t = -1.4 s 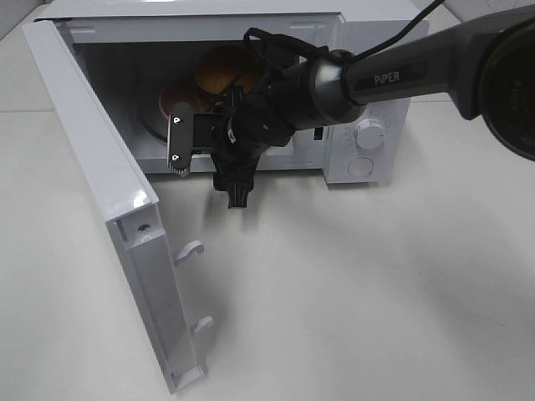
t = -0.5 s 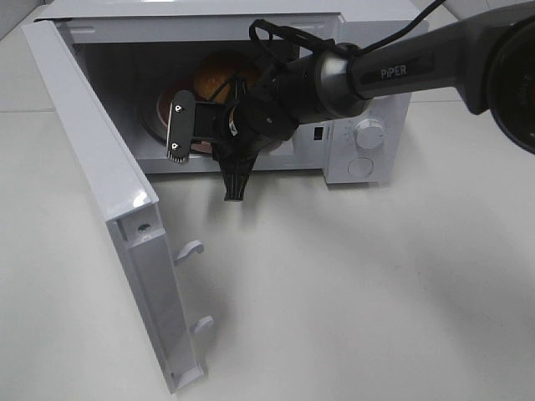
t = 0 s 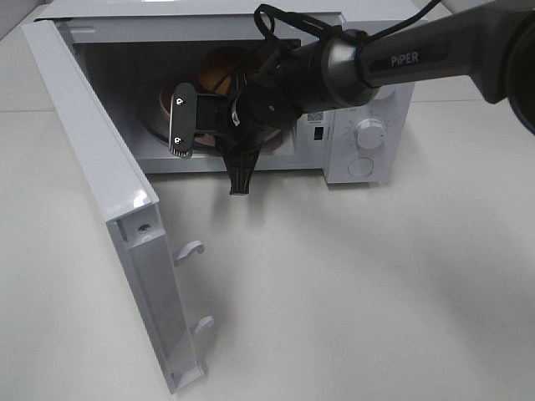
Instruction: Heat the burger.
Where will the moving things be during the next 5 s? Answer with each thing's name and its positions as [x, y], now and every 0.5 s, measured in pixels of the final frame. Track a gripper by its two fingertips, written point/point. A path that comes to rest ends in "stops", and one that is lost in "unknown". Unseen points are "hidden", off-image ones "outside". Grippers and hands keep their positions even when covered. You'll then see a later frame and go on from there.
pink plate: [227, 107] [230, 126] [233, 145] [263, 174] [316, 218] [377, 247] [457, 238] [515, 225] stops
burger: [232, 85] [235, 102] [237, 119] [268, 145] [321, 188] [382, 218] [464, 214] [527, 206] hidden hidden hidden
right gripper: [242, 122]/[242, 140] [260, 139]/[261, 155] [279, 155]/[281, 170] [319, 184]/[323, 198] [377, 230]/[381, 244] [435, 263]/[439, 278] [494, 260]/[494, 276] [532, 246]/[528, 267] [532, 236]/[524, 267] [524, 216]/[526, 244] [515, 193]/[530, 215]

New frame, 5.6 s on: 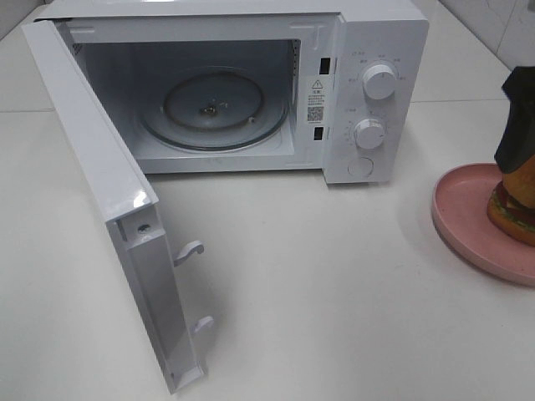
white microwave door: [112, 194] [112, 194] [112, 194] [112, 194] [112, 194] [112, 194] [112, 194] [112, 194] [131, 185] [169, 156] [192, 123]
left gripper: outside outside outside outside outside outside outside [37, 207]/[45, 184] [78, 192]/[79, 171] [148, 172]/[139, 154] [213, 149]/[198, 132]

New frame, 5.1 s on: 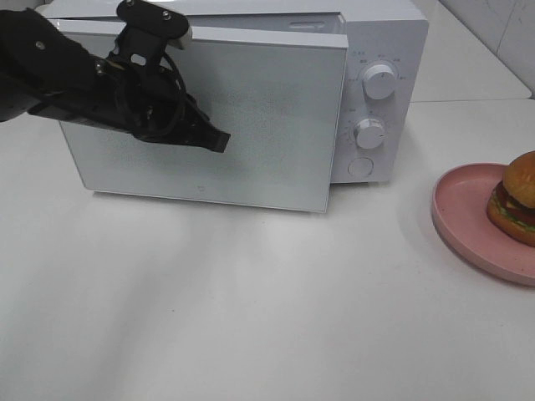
white microwave door: [194, 118] [193, 107] stops
left gripper: [226, 143]/[210, 127] [292, 136]/[278, 128] [327, 140]/[316, 132] [298, 148]/[290, 137] [204, 147]/[223, 129] [86, 143]/[113, 101] outside outside outside outside outside

